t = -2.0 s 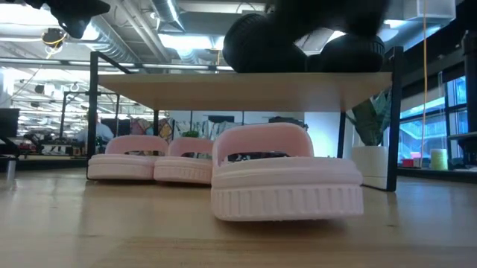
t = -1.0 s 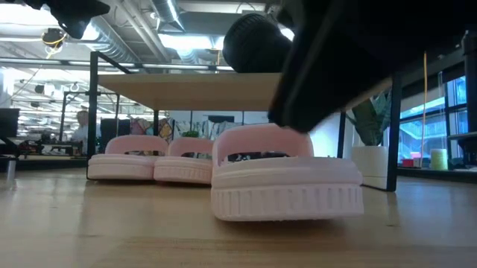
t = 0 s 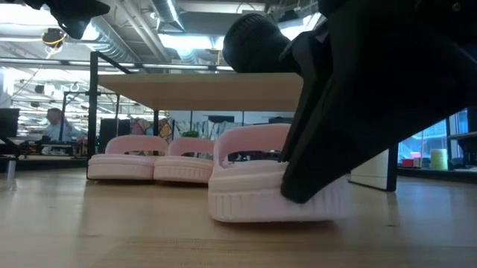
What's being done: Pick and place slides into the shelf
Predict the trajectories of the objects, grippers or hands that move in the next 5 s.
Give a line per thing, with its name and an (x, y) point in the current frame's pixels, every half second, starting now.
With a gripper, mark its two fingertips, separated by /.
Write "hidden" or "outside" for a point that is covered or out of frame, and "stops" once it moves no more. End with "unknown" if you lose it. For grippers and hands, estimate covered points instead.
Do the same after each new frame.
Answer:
pink slide: (276, 176) (272, 173) (262, 165) (257, 160) (254, 160) stops
robot's right gripper: (275, 184)/(271, 180) (266, 168)/(265, 167) (253, 163)/(253, 161) (244, 155)/(244, 153) (240, 156)/(240, 153) (239, 153)/(241, 143) (341, 35)/(336, 64) outside outside outside outside

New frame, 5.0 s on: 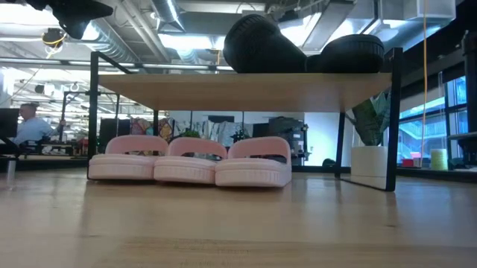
pink slide: hidden (429, 113) (401, 127) (394, 156) (392, 176) stops
black slide: (262, 47) (261, 48) (258, 53) stops
black slide: (347, 55) (344, 57) (332, 64) stops
wooden shelf with black frame: (244, 112) (243, 112) (237, 113) stops
robot's left gripper: (112, 11)/outside (112, 11)/outside (112, 11)/outside (112, 11)/outside (112, 11)/outside (112, 11)/outside (112, 11)/outside outside outside outside (311, 25)/(312, 1)
robot's right gripper: outside (431, 108)/(430, 107) (355, 143)/(355, 142) (352, 151)/(353, 147) (356, 158)/(359, 148) stops

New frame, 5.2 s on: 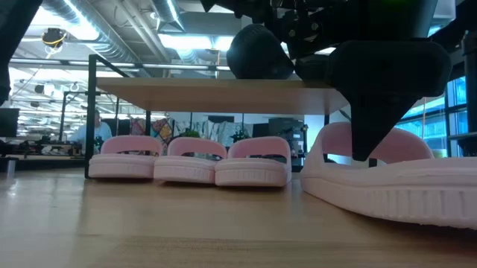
black slide: (259, 54) (264, 55) (265, 56) (265, 57) (265, 58) (265, 59) (264, 61) stops
robot's left gripper: (313, 36)/(315, 13) (315, 45)/(318, 24) (315, 47)/(318, 26) (314, 48)/(317, 28) (314, 49)/(317, 29) (313, 55)/(318, 38) (313, 52)/(321, 35) (303, 35)/(310, 19) outside outside outside
robot's right gripper: (354, 158)/(358, 147) (354, 159)/(358, 146) (355, 152)/(359, 137) (344, 95)/(350, 93) (429, 11)/(414, 32) outside outside outside outside outside outside

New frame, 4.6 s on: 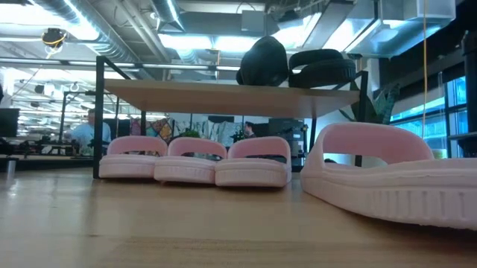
pink slide: (392, 177) (392, 177) (392, 177) (393, 179) (391, 184) (370, 172) (350, 163) (330, 157) (314, 153) (315, 159) (316, 165)
robot's right gripper: outside outside outside outside/(406, 175) (445, 224)/(418, 208) (413, 172)/(411, 170) (337, 165)/(337, 164) (315, 154)/(315, 153) (305, 150)/(305, 147) (305, 152)/(306, 145) (306, 135)/(308, 125)

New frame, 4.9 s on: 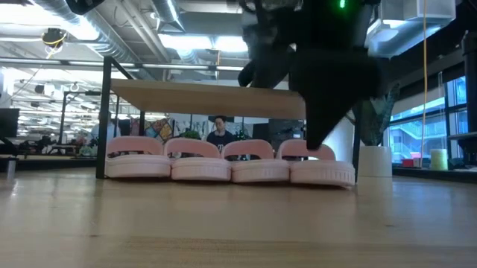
robot's left gripper: outside outside outside outside (134, 11)/outside (134, 12)/outside (135, 12)/outside stops
robot's right gripper: (310, 148)/(311, 136) outside outside (257, 26)/(264, 26) (265, 35)/(271, 34) (265, 59)/(269, 53) (268, 58)/(268, 58) (267, 43)/(267, 43) (254, 37)/(254, 37) (250, 55)/(250, 55) (259, 27)/(259, 27)

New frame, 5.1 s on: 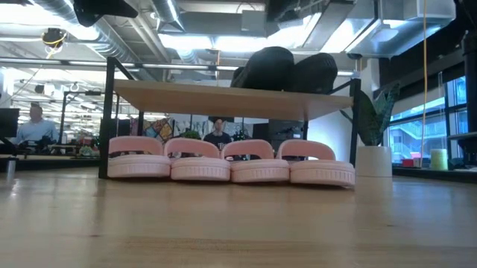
black slide: (265, 70) (265, 70) (265, 70) (265, 70) (265, 70) (264, 72) (263, 71) (254, 71) (253, 76) stops
robot's right gripper: (268, 20)/(268, 21) (283, 11)/(283, 12) (290, 38)/(286, 41) (293, 33)/(285, 42) (279, 33)/(272, 38) (279, 54)/(275, 55) (266, 50)/(263, 52) (250, 49)/(248, 50) (248, 43)/(247, 44) (284, 14)/(285, 16) (285, 27)/(286, 30)

